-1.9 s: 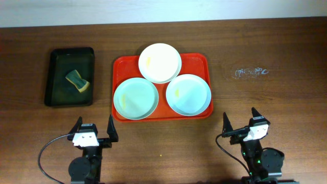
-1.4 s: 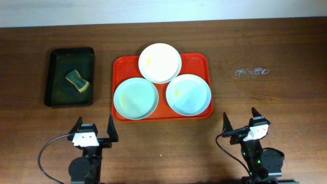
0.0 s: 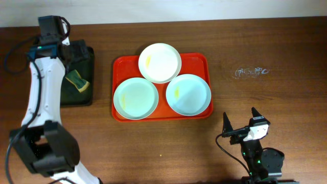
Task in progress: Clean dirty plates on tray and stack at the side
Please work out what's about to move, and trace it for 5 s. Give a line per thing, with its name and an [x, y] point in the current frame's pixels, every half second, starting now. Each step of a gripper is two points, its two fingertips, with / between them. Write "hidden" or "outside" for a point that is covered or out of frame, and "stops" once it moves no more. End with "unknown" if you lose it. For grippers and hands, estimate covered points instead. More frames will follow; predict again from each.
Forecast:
green and yellow sponge: [78, 81] [78, 81] [76, 79] [99, 88] [122, 96] [135, 101] stops
robot's left gripper: [53, 57]/[80, 49] [67, 83]/[80, 73] [72, 76]/[72, 76] [64, 75]/[64, 75] [134, 94]/[134, 94] [107, 84]/[124, 75] [78, 84]/[100, 68] [78, 87]/[101, 72] [78, 88]/[101, 72] [78, 89]/[101, 73] [110, 92]/[116, 88]
robot's right gripper: [225, 113]/[251, 108] [225, 113]/[251, 108] [225, 113]/[251, 108] [225, 113]/[251, 108] [225, 113]/[251, 108] [225, 113]/[251, 108] [252, 112]/[294, 100] [184, 75]/[205, 75] [150, 91]/[159, 88] [154, 96]/[161, 94] [157, 95]/[158, 95]

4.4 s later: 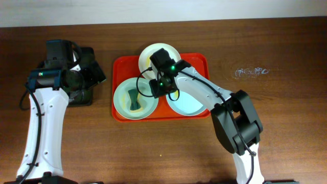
green and yellow sponge: [135, 100] [135, 101] [134, 102] [133, 102] [131, 100] [112, 102] [90, 105] [68, 108] [63, 109] [65, 108] [66, 107]
pale green plate: [136, 99] [136, 99] [137, 99] [137, 99] [136, 99] [139, 88] [142, 75] [145, 62] [173, 56] [227, 65] [239, 67]
robot's left gripper: [78, 89]/[101, 73] [99, 88]/[106, 84] [132, 96]/[138, 94] [124, 103]/[124, 103] [133, 95]/[133, 95] [137, 104]/[137, 104] [100, 91]/[100, 91] [55, 106]/[55, 106] [55, 106]/[55, 106] [57, 105]/[57, 105] [60, 101]/[60, 101]
robot's right gripper: [153, 94]/[162, 91] [157, 95]/[158, 95] [157, 95]/[158, 95] [157, 95]/[157, 95] [157, 94]/[157, 94] [157, 94]/[157, 94] [158, 91]/[158, 91] [148, 46]/[148, 46] [186, 48]/[186, 48] [263, 65]/[263, 65] [200, 42]/[216, 44]

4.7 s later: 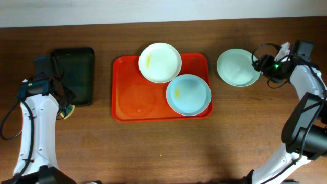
green and yellow sponge: [65, 108] [67, 106] [71, 103] [88, 96] [119, 89] [135, 89] [134, 90] [117, 93] [99, 96] [83, 98] [83, 98]
white plate: [160, 63] [157, 64] [147, 76] [137, 90] [137, 89] [137, 88] [138, 88] [144, 78] [150, 69] [156, 60] [158, 62]
robot's left gripper: [57, 105]/[57, 105] [60, 101]/[60, 101] [63, 100]/[63, 100] [70, 94]/[70, 94] [125, 77]/[125, 77] [117, 89]/[117, 89] [130, 87]/[130, 87] [130, 92]/[130, 92] [101, 90]/[101, 90] [75, 92]/[75, 92] [75, 93]/[75, 93]
robot's right gripper: [252, 63]/[262, 70] [179, 59]/[193, 59] [164, 71]/[164, 71] [152, 80]/[156, 77] [156, 85]/[156, 85] [157, 84]/[157, 84] [157, 84]/[157, 84] [156, 85]/[156, 85] [157, 86]/[157, 86] [163, 43]/[163, 43] [171, 50]/[171, 50]

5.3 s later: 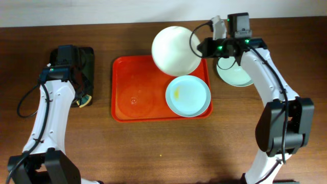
green and yellow sponge: [83, 99] [84, 98] [85, 98] [86, 97] [86, 97] [86, 97] [89, 95] [100, 88] [122, 89] [140, 86] [138, 85]
white plate: [177, 51] [213, 51] [228, 60] [238, 66] stops
light blue plate: [188, 96] [188, 96] [188, 96] [188, 96] [188, 96] [184, 95] [169, 92] [153, 92] [149, 93] [148, 95] [147, 96]
robot's left gripper: [75, 93]/[75, 93] [78, 91]/[78, 91] [78, 91]/[78, 91] [78, 91]/[78, 91] [78, 91]/[78, 91] [78, 91]/[78, 91] [78, 91]/[78, 91] [80, 84]/[80, 84] [142, 84]/[142, 84] [125, 85]/[125, 85] [142, 88]/[142, 88]
robot's right gripper: [200, 47]/[200, 47] [259, 70]/[260, 71] [229, 56]/[247, 63] [201, 92]/[215, 95] [201, 102]/[212, 105] [192, 101]/[201, 103] [189, 92]/[199, 93] [169, 91]/[170, 91] stops

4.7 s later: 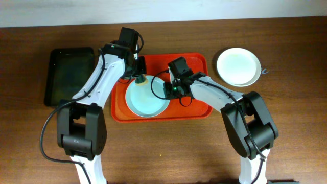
green and yellow sponge: [141, 78] [135, 92] [122, 90] [110, 88] [89, 94] [85, 97] [82, 93] [79, 89] [75, 84] [71, 80] [70, 79]
light blue plate: [148, 96] [147, 96] [149, 96] [150, 95] [159, 60] [178, 62] [198, 64] [216, 65] [234, 66] [238, 66] [238, 66]
robot's left gripper: [139, 72]/[139, 72] [130, 88]/[130, 88] [136, 98]/[136, 98] [108, 84]/[108, 84] [78, 89]/[78, 89] [78, 90]/[78, 90] [78, 91]/[78, 91] [78, 85]/[78, 85] [66, 76]/[66, 76] [47, 76]/[68, 57] [64, 118]/[90, 105]
robot's right gripper: [168, 94]/[169, 93] [168, 94]/[169, 94] [168, 94]/[169, 94] [170, 93]/[170, 93] [163, 47]/[163, 47] [180, 52]/[180, 52] [261, 62]/[261, 62] [244, 67]/[257, 72] [219, 74]/[242, 70] [219, 83]/[246, 68] [211, 88]/[236, 72]

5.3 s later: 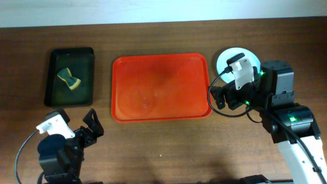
robot's left gripper: [65, 123]/[90, 110] [71, 137]/[95, 124] [71, 137]/[95, 124] [71, 137]/[95, 124] [71, 137]/[95, 124] [71, 137]/[95, 124] [87, 112]/[115, 113] [95, 114]/[123, 120] [83, 117]/[112, 117] [79, 118]/[108, 116] [79, 117]/[108, 116]
robot's right gripper: [209, 88]/[233, 73] [201, 95]/[221, 78] [202, 119]/[224, 101] [220, 113]/[248, 104] [224, 114]/[251, 108] stops

